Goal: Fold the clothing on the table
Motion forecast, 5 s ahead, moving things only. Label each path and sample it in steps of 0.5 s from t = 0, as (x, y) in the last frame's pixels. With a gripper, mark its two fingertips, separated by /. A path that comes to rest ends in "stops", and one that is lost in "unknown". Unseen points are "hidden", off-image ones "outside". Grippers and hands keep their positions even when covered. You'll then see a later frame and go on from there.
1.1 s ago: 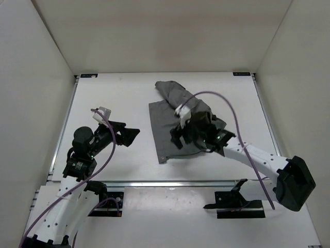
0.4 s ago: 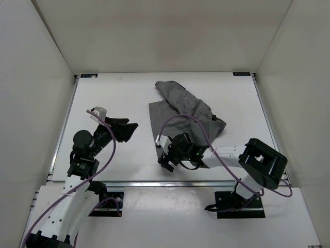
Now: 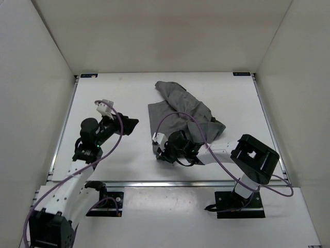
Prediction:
grey pleated skirt: (181, 122) (183, 133) (183, 133) (183, 132) (169, 131) (158, 126) (160, 77) (164, 81) (170, 102) (175, 113) (177, 112)
left gripper: (139, 120)/(129, 117) (151, 123)/(143, 110) (154, 128)/(149, 114) (150, 125)/(149, 122) (139, 106)/(138, 104) (129, 89)/(128, 87) (126, 83)/(125, 81) (131, 84)/(130, 82) (140, 87)/(139, 85) (143, 90)/(145, 86) (139, 104)/(143, 99)
right gripper: (161, 160)/(157, 157) (182, 175)/(179, 172) (183, 174)/(180, 171) (184, 168)/(182, 165) (190, 134)/(189, 131) (196, 102)/(196, 99) (197, 85)/(198, 83) (200, 90)/(200, 88) (204, 102)/(204, 100) (209, 106)/(213, 99) (211, 116)/(222, 101)

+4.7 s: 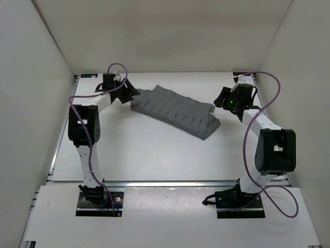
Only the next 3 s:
grey pleated skirt: (176, 112) (177, 112) (177, 118) (167, 117) (155, 117) (149, 120) (147, 122)
left gripper: (133, 100)/(140, 93) (144, 107)/(145, 104) (140, 131)/(142, 129) (140, 134)/(142, 132) (140, 136)/(142, 134) (137, 138)/(139, 136) (133, 127)/(130, 130)
right gripper: (214, 103)/(223, 88) (209, 125)/(221, 110) (210, 131)/(224, 117) (182, 122)/(190, 113) (152, 112)/(154, 108) (142, 127)/(142, 125) (143, 134)/(147, 121)

